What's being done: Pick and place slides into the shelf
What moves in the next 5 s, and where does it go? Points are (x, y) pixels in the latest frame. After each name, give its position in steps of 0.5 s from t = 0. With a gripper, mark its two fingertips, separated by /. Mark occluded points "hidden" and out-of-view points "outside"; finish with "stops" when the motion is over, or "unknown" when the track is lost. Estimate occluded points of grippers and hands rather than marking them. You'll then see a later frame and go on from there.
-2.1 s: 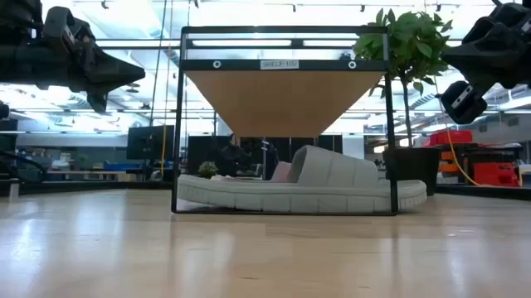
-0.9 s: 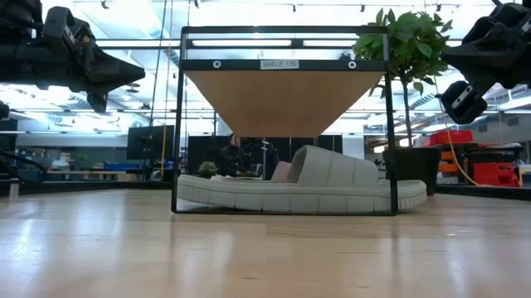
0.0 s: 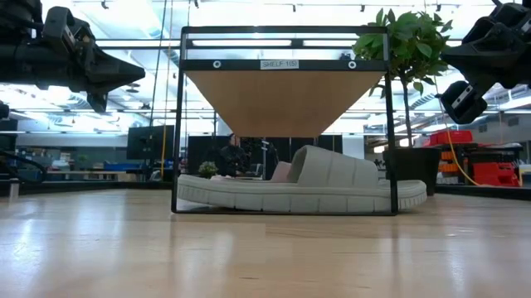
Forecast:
robot's left gripper: (143, 75)/(143, 73) (143, 75)/(143, 73) (143, 75)/(143, 73) (143, 75)/(143, 73) (143, 75)/(143, 73) (145, 75)/(144, 73) (144, 76)/(144, 75) (141, 70)/(140, 69) (140, 96)/(140, 95) (141, 112)/(139, 109) (150, 61)/(145, 56)
robot's right gripper: (446, 52)/(444, 54) (446, 52)/(444, 54) (446, 52)/(444, 54) (446, 52)/(444, 54) (445, 49)/(443, 51) (428, 57)/(427, 59) (423, 57)/(422, 59) (418, 67)/(417, 68) (407, 79)/(407, 80) (404, 115)/(405, 118) (405, 136)/(418, 147)

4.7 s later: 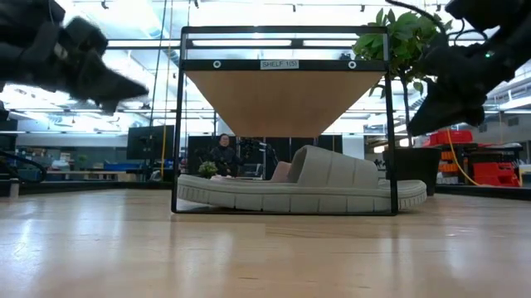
robot's left gripper: (146, 90)/(143, 86) (153, 63)/(148, 58) (153, 64)/(148, 56) (153, 65)/(147, 58) stops
robot's right gripper: (407, 130)/(411, 135) (404, 143)/(422, 157) (397, 160)/(419, 174) (386, 172)/(409, 186) (383, 175)/(403, 197) (383, 169)/(401, 193) (382, 167)/(399, 191) (381, 172)/(398, 196) (377, 178)/(396, 201) (371, 186)/(386, 202) (382, 194)/(385, 196)

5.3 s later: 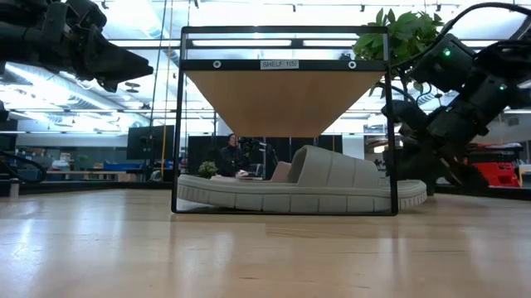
gray slide sandal: (325, 180) (343, 176) (369, 167) (396, 157) (419, 139) (424, 95) (414, 79) (402, 74) (382, 59) (358, 40) (334, 22)
robot's right gripper: (391, 187)/(393, 189) (404, 173)/(406, 175) (422, 167)/(424, 169) (433, 123)/(434, 124) (464, 115)/(466, 116) (460, 59)/(461, 60) (450, 25)/(451, 26) (437, 23)/(439, 24) (424, 29)/(425, 30) (410, 22)/(411, 23) outside

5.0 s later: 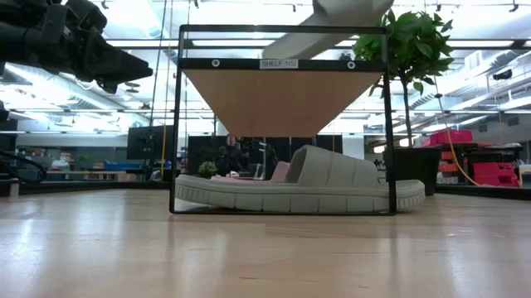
gray slide sandal: (334, 22) (316, 12) (305, 15) (307, 21) (302, 27) (301, 37) (302, 42) stops
robot's left gripper: (151, 72)/(146, 67) (153, 52)/(149, 47) (153, 44)/(149, 39) (153, 50)/(149, 45) (153, 50)/(149, 46) (153, 52)/(149, 47) (151, 48)/(145, 43) (140, 46)/(129, 39) (143, 41)/(133, 33) (142, 31)/(133, 20) (142, 31)/(133, 20)
robot's right gripper: outside outside outside outside (367, 4)/(369, 6) (374, 35)/(376, 37) (380, 48)/(383, 50) stops

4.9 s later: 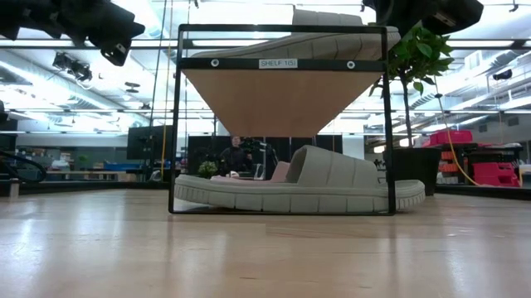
robot's left gripper: (142, 31)/(133, 20) (142, 31)/(133, 21) (141, 34)/(132, 24) (141, 34)/(132, 24) (141, 34)/(132, 24) (141, 35)/(132, 25) (141, 35)/(132, 25) (140, 39)/(131, 29) (141, 69)/(134, 61) (127, 75)/(119, 67) (131, 85)/(123, 78)
robot's right gripper: (380, 51)/(383, 53) (381, 52)/(384, 53) (379, 50)/(382, 52) (379, 49)/(382, 51) (376, 47)/(387, 54) (378, 48)/(395, 58) (378, 45)/(400, 59) (422, 28)/(441, 39) (467, 36)/(487, 45) (494, 105)/(510, 113) (470, 139)/(485, 150)

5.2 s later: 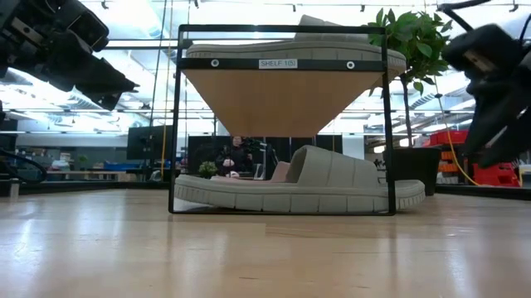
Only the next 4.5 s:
gray slide sandal: (307, 187) (307, 187) (307, 187) (307, 187) (307, 187) (307, 187) (312, 187) (332, 182) (384, 167) (415, 154)
robot's left gripper: (131, 86)/(123, 79) (131, 86)/(122, 79) (132, 82)/(124, 75) (133, 79)/(125, 72) (133, 78)/(125, 72) (133, 78)/(125, 71) (133, 78)/(125, 71) (133, 78)/(125, 72) (133, 79)/(125, 72) (133, 65)/(127, 60)
robot's right gripper: (467, 155)/(483, 167) (438, 161)/(454, 176) (420, 173)/(447, 200) (409, 172)/(431, 199) (399, 169)/(424, 199) (392, 177)/(418, 204) (406, 192)/(409, 195) (442, 200)/(444, 201) (466, 146)/(468, 147) (490, 117)/(492, 118)

